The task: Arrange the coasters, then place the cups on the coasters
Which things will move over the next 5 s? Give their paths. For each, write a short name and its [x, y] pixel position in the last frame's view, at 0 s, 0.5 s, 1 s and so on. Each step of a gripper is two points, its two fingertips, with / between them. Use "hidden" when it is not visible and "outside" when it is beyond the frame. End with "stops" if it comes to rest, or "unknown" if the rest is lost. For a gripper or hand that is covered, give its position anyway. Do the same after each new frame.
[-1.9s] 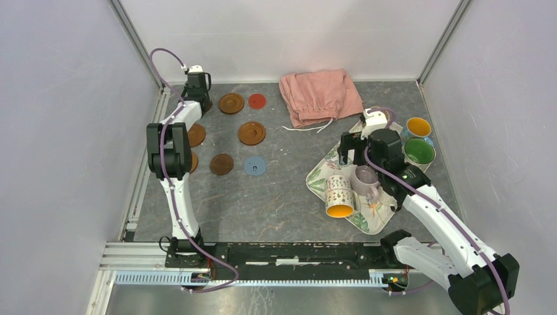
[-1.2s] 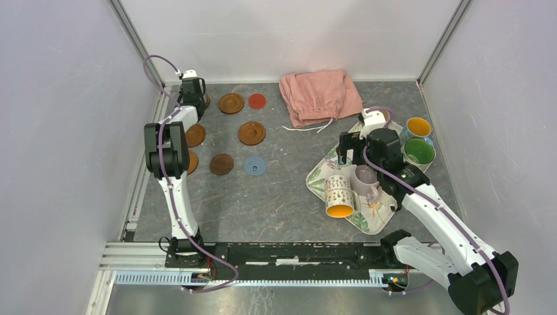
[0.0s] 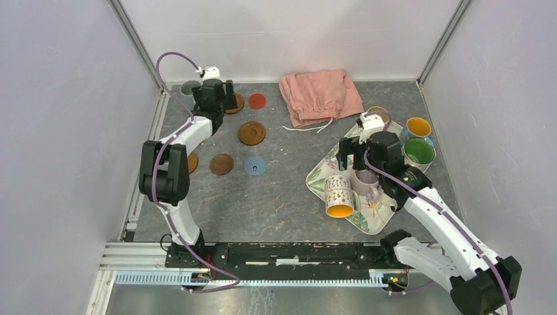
patterned white mug with orange interior: [339, 196] [339, 196] [339, 196] [338, 195] [331, 192] [320, 186] [311, 177] [304, 166] stops
robot's left gripper: [207, 102]/[229, 98] [252, 122]/[275, 120] [286, 168]/[307, 174] [282, 175]/[302, 180] [276, 177]/[297, 183] [267, 180]/[287, 183] [263, 180]/[282, 183] [270, 178]/[288, 182] [281, 183]/[297, 190] [290, 182]/[303, 190] [298, 182]/[309, 188]
robot's right gripper: [337, 155]/[363, 149] [341, 171]/[366, 164] [337, 190]/[360, 183] [328, 198]/[352, 194] [320, 192]/[344, 194] [307, 182]/[330, 191] [302, 172]/[320, 187] [297, 160]/[308, 178] stops

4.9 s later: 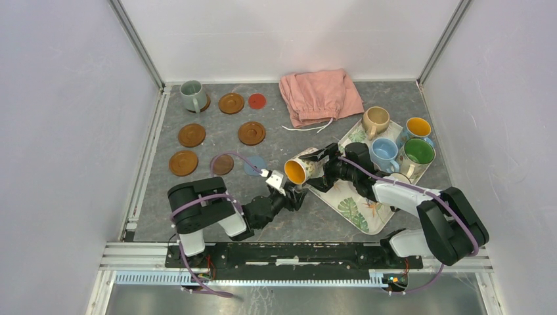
patterned white mug with orange interior: [302, 165] [303, 165] [304, 165] [310, 165] [320, 168] [330, 171] [333, 167] [331, 163] [331, 162] [326, 159] [302, 140]
robot's left gripper: [297, 182]/[309, 188] [301, 181]/[309, 185] [303, 180]/[307, 183] [305, 182]/[310, 185] [313, 179]/[317, 182] [324, 182]/[328, 185] [322, 176]/[331, 183] [318, 173]/[330, 179] [320, 176]/[325, 178] [315, 177]/[319, 179] [301, 158]/[306, 160]
robot's right gripper: [300, 159]/[305, 180] [301, 158]/[305, 180] [303, 158]/[307, 179] [305, 157]/[316, 177] [321, 142]/[338, 157] [346, 115]/[369, 128] [350, 117]/[375, 128] [351, 116]/[377, 125] [351, 117]/[378, 125] [350, 126]/[376, 131] [349, 126]/[376, 128]

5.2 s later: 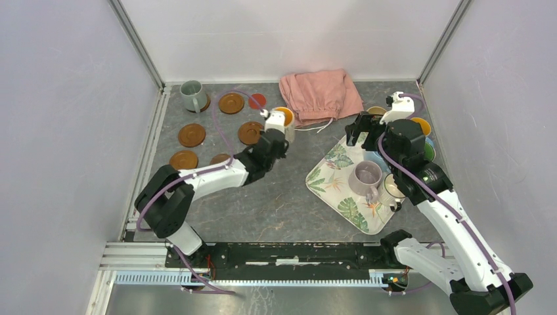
patterned white mug with orange interior: [283, 124] [249, 92] [233, 89] [231, 90] [230, 91] [228, 91] [226, 91] [225, 91] [225, 91] hidden [223, 91]
robot's left gripper: [278, 141]/[283, 141] [246, 105]/[251, 105] [232, 100]/[236, 99] [229, 102]/[234, 101] [228, 103]/[232, 103] [227, 103]/[231, 103] [223, 103]/[227, 103] [220, 102]/[233, 100] [212, 89]/[233, 85] [217, 87]/[239, 82] [251, 95]/[275, 92]
robot's right gripper: [348, 126]/[375, 127] [342, 128]/[368, 127] [339, 132]/[365, 130] [336, 133]/[362, 131] [335, 134]/[360, 132] [334, 135]/[359, 133] [333, 135]/[358, 133] [333, 135]/[358, 133] [336, 136]/[361, 134] [341, 151]/[367, 149] [345, 179]/[371, 177]

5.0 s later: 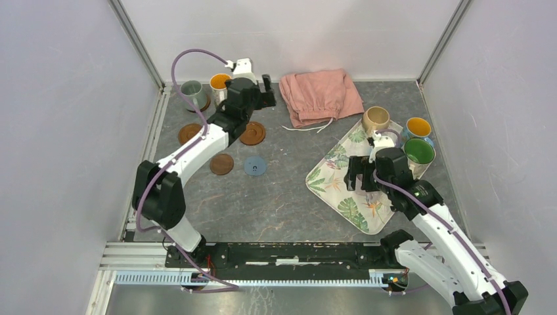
lilac mug: [366, 179] hidden hidden hidden hidden [349, 177] stops
robot's left gripper: [249, 94]/[273, 91] [256, 121]/[280, 121] [254, 138]/[277, 139] [251, 146]/[274, 147] [249, 149]/[272, 150] [259, 156]/[280, 159] [298, 163]/[315, 177] [330, 173]/[340, 188] [331, 176]/[340, 190] [332, 181]/[336, 189] [330, 182]/[332, 186]
robot's right gripper: [345, 178]/[370, 176] [351, 187]/[376, 186] [351, 192]/[377, 191] [338, 198]/[362, 196] [318, 185]/[342, 182] [326, 166]/[351, 163] [347, 146]/[377, 144] [357, 141]/[388, 140] [361, 140]/[392, 140] [366, 138]/[398, 138] [365, 138]/[397, 138]

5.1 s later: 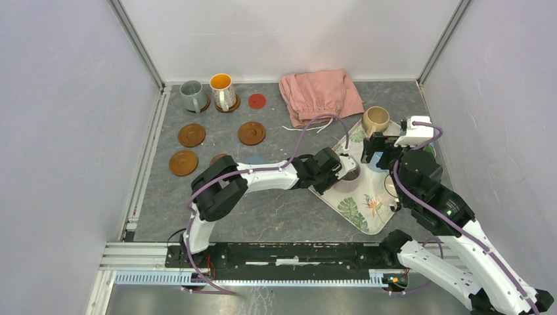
lilac mug: [346, 175] [328, 161] [289, 137] [220, 122] [192, 123] [188, 122] [187, 125] stops
robot's left gripper: [327, 184]/[329, 187] [318, 178]/[321, 181] [279, 153]/[283, 154] [225, 142]/[229, 140] [202, 141]/[205, 139] [200, 140]/[203, 137] [197, 143]/[200, 141] [196, 144]/[200, 142] [195, 142]/[198, 140] [194, 142]/[197, 140] [186, 144]/[203, 132]
robot's right gripper: [365, 138]/[396, 139] [361, 139]/[392, 139] [356, 139]/[386, 138] [352, 140]/[382, 138] stops

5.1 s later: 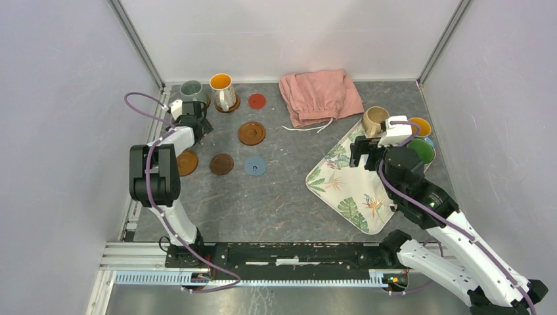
robot's left gripper: [185, 144]/[203, 131] [190, 138]/[208, 124] [230, 148]/[253, 142] [252, 164]/[274, 164] stops
robot's right gripper: [352, 144]/[382, 141] [351, 146]/[380, 143] [346, 154]/[375, 152] [353, 170]/[381, 173] [370, 184]/[396, 195] [377, 189]/[403, 201] [371, 192]/[396, 204] [369, 190]/[390, 199] [371, 193]/[384, 199] [376, 196]/[381, 198] [370, 195]/[374, 196]

